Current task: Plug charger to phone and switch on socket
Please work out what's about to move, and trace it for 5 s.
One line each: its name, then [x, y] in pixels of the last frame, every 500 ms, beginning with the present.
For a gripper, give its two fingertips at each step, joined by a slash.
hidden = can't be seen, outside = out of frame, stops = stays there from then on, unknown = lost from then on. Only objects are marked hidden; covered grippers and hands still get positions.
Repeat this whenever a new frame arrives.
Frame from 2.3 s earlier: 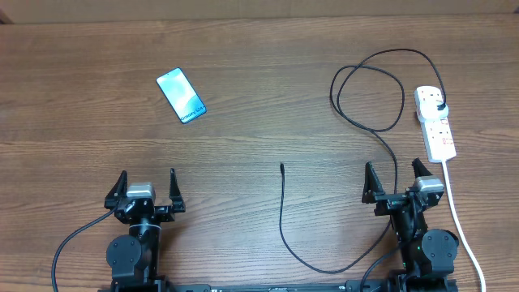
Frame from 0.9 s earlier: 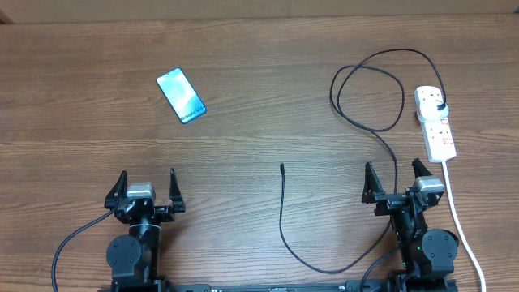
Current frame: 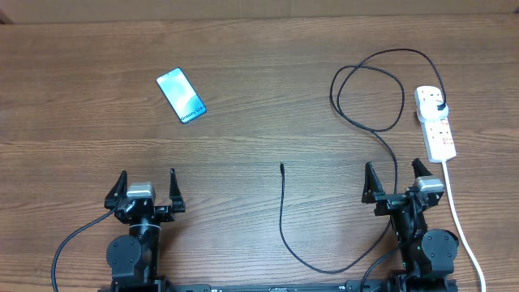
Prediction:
robot's left gripper: [127, 174]/[172, 171] [127, 174]/[172, 171] [127, 174]/[172, 171] [127, 174]/[172, 171] [127, 174]/[172, 171] [127, 174]/[172, 171] [126, 176]/[171, 173] [111, 159]/[160, 155] [125, 116]/[171, 118] [122, 104]/[167, 95] [135, 86]/[178, 72]

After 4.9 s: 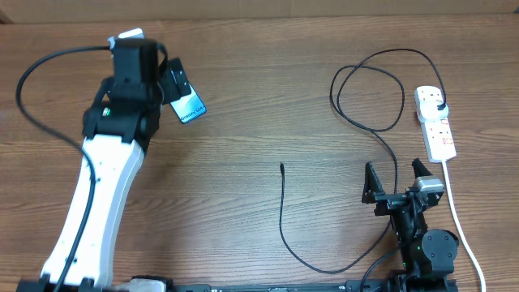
robot's left gripper: [130, 85]/[174, 72] [156, 93]/[196, 79] [163, 88]/[199, 68] [165, 94]/[197, 74] [168, 97]/[200, 76] [172, 101]/[203, 82] [167, 103]/[197, 83] [163, 101]/[194, 81] [154, 96]/[184, 74] [162, 104]/[192, 86] [160, 93]/[190, 74]

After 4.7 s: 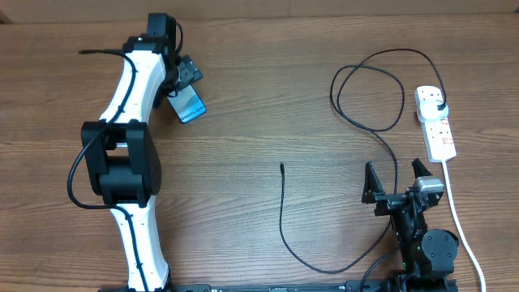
blue-screen smartphone: [181, 96] [181, 96] [181, 96] [181, 96] [181, 96] [179, 97] [176, 101] [175, 103] [174, 104] [172, 106] [171, 108]
robot's left gripper: [161, 99]/[191, 80] [160, 93]/[190, 73] [163, 93]/[192, 74] [166, 103]/[195, 85] [166, 104]/[194, 86] [164, 109]/[193, 91] [160, 115]/[188, 96] [160, 117]/[187, 97] [157, 114]/[183, 92] [157, 118]/[183, 97] [157, 120]/[184, 99]

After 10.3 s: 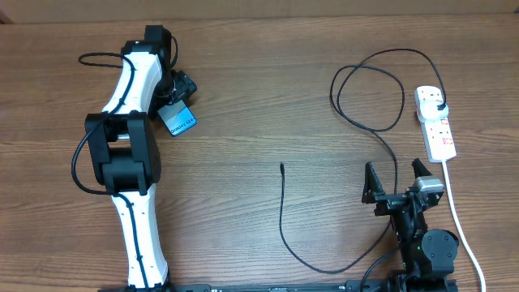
robot's left gripper: [158, 118]/[186, 98] [158, 118]/[186, 98] [158, 118]/[185, 98] [159, 117]/[184, 99] [160, 116]/[183, 99] [161, 116]/[182, 100] [161, 115]/[182, 100] [161, 115]/[182, 100] [161, 115]/[182, 100] [163, 111]/[183, 96] [162, 104]/[183, 88]

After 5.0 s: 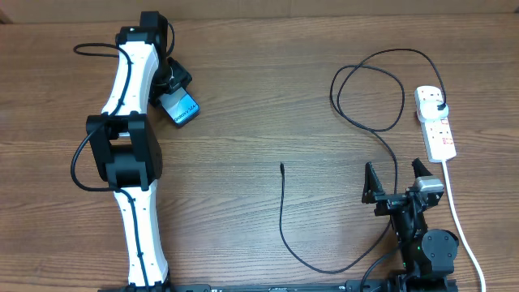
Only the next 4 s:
blue-screen smartphone: [171, 98] [174, 92] [191, 86] [221, 83] [241, 78] [254, 72] [258, 69] stops
robot's left gripper: [162, 104]/[183, 88] [166, 98]/[186, 81] [183, 92]/[202, 73] [217, 86]/[234, 65] [238, 83]/[250, 58] [250, 78]/[258, 50] [255, 76]/[261, 45] stops

